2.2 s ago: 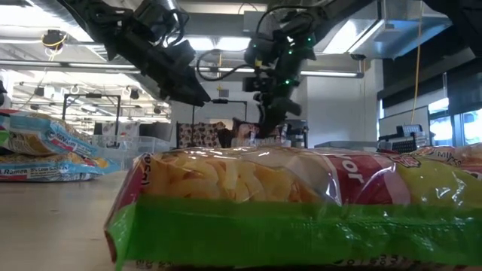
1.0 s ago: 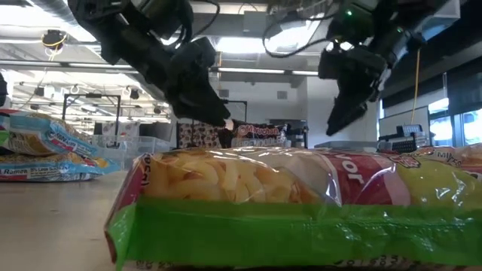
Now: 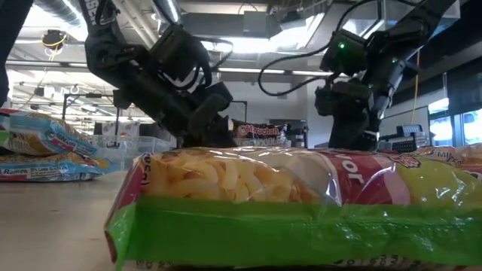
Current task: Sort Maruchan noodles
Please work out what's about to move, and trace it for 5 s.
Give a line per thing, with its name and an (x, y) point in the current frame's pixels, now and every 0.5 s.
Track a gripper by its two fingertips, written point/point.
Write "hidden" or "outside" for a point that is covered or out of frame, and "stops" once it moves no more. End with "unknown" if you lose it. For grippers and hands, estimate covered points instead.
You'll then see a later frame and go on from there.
yellow beef ramen packet: hidden hidden hidden hidden (271, 145) (279, 141) (284, 135) (283, 126) (273, 96) (264, 67) (263, 72)
robot's left gripper: (241, 171)/(248, 166) (240, 174)/(246, 170) (244, 169)/(251, 164) (241, 174)/(248, 170) (248, 167)/(252, 160) (249, 162)/(255, 156) (254, 157)/(259, 150) (237, 138)/(242, 130) (246, 113)/(253, 95) (259, 87)/(268, 71) (262, 81)/(266, 73)
robot's right gripper: (324, 157)/(332, 171) (323, 164)/(333, 183) (310, 160)/(323, 184) (296, 151)/(307, 178) (281, 130)/(286, 157) (282, 127)/(282, 149) (281, 131)/(280, 140) (279, 129)/(278, 137) (273, 84)/(272, 90) (268, 56)/(266, 64) (275, 55)/(270, 70)

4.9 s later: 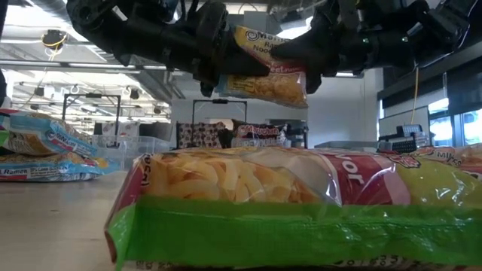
yellow beef ramen packet: (264, 67) (260, 92) (259, 101) (260, 98) (277, 96) (300, 100) (316, 116) (331, 133) (338, 145) (339, 152) (338, 155)
robot's left gripper: (263, 80)/(267, 71) (253, 111)/(257, 107) (254, 112)/(258, 107) (256, 110)/(259, 105) (255, 109)/(261, 102) (250, 108)/(258, 98) stops
robot's right gripper: (269, 51)/(266, 65) (284, 76)/(283, 84) (263, 73)/(259, 83) (255, 91)/(254, 99) (256, 88)/(255, 91) (315, 85)/(314, 86) (345, 105)/(347, 104) (335, 128)/(336, 128) (333, 150)/(335, 149) (332, 151)/(333, 150) (327, 147)/(329, 146)

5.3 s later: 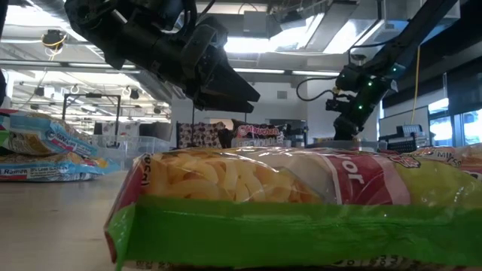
robot's left gripper: (253, 108)/(258, 97) (252, 108)/(258, 97) (253, 107)/(259, 95) (253, 107)/(259, 95) (252, 108)/(259, 95) (252, 108)/(259, 94) (249, 111)/(260, 95) (247, 149)/(260, 134) (265, 162)/(280, 148) (278, 181)/(293, 168) (278, 181)/(292, 170)
robot's right gripper: (330, 149)/(334, 146) (330, 131)/(335, 132) (358, 118)/(357, 128) (396, 159)/(395, 161) (337, 160)/(337, 165) (297, 119)/(294, 127) (353, 127)/(352, 135) (371, 152)/(377, 175) (361, 150)/(373, 176) (346, 158)/(359, 185) (319, 152)/(329, 180)

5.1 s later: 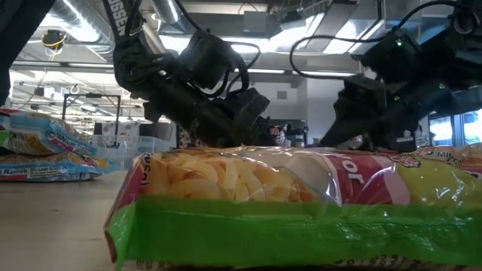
yellow beef ramen packet: (320, 157) (315, 146) (313, 136) (310, 107) (307, 60) (299, 38) (290, 28) (282, 49) (273, 86) (272, 90) (272, 90)
robot's left gripper: (278, 181)/(292, 171) (281, 178)/(294, 167) (279, 176)/(290, 160) (256, 122)/(258, 105) (270, 78)/(276, 56) (281, 58)/(288, 31) (281, 52)/(287, 33) (281, 57)/(285, 45) (264, 109)/(267, 106) (262, 113)/(264, 111) (261, 114)/(264, 112)
robot's right gripper: (314, 147)/(323, 176) (304, 127)/(306, 153) (308, 134)/(307, 144) (316, 92)/(314, 101) (311, 40)/(307, 49) (301, 29)/(298, 38) (291, 21)/(288, 31) (288, 24)/(282, 44) (320, 45)/(312, 68) (277, 38)/(273, 57) (267, 74)/(261, 89)

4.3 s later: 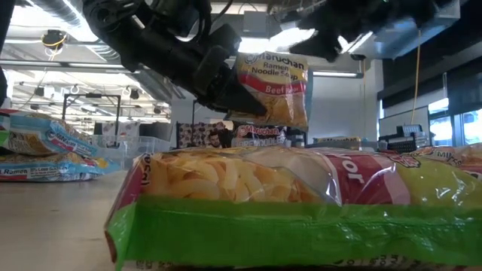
yellow beef ramen packet: (272, 90) (272, 90) (273, 90) (303, 90) (334, 90) (339, 110) (338, 136) (337, 152) stops
robot's left gripper: (262, 113)/(264, 111) (262, 113)/(264, 111) (262, 113)/(265, 110) (252, 112)/(256, 110) (243, 115)/(245, 113) (243, 114)/(246, 112) (243, 115)/(246, 112) (244, 115)/(246, 111) (246, 112)/(248, 108) (246, 107)/(249, 99) (153, 87)/(154, 69)
robot's right gripper: (295, 26)/(289, 49) (268, 59)/(262, 77) (266, 79)/(263, 86) (288, 69)/(286, 73) (334, 82)/(334, 81) (329, 123)/(330, 123) (332, 147)/(332, 147) (334, 151)/(335, 148) (334, 128)/(335, 123) (317, 52)/(309, 60) (350, 36)/(330, 56)

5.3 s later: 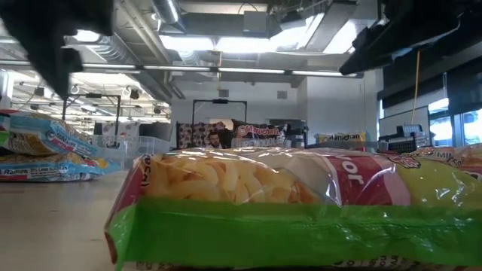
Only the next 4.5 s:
blue-edged ramen packet: (44, 135) (44, 135) (44, 135) (44, 136) (46, 138) (72, 120) (159, 89) (251, 87) (269, 122) (288, 158)
blue-edged ramen packet: (47, 167) (47, 167) (47, 167) (49, 167) (54, 167) (57, 167) stops
robot's left gripper: (66, 97)/(58, 81) (12, 91)/(0, 80) outside outside outside (21, 119)/(21, 120) (137, 68)/(137, 68) (241, 73)/(241, 73) (250, 136)/(249, 142) (271, 127)/(273, 123)
robot's right gripper: (362, 56)/(341, 71) (357, 72)/(339, 84) (350, 75)/(336, 84) (347, 76)/(334, 84) (347, 75)/(334, 84) (347, 75)/(335, 84) (348, 75)/(335, 84) (350, 80)/(337, 88) (343, 96)/(335, 101) (317, 129)/(314, 139)

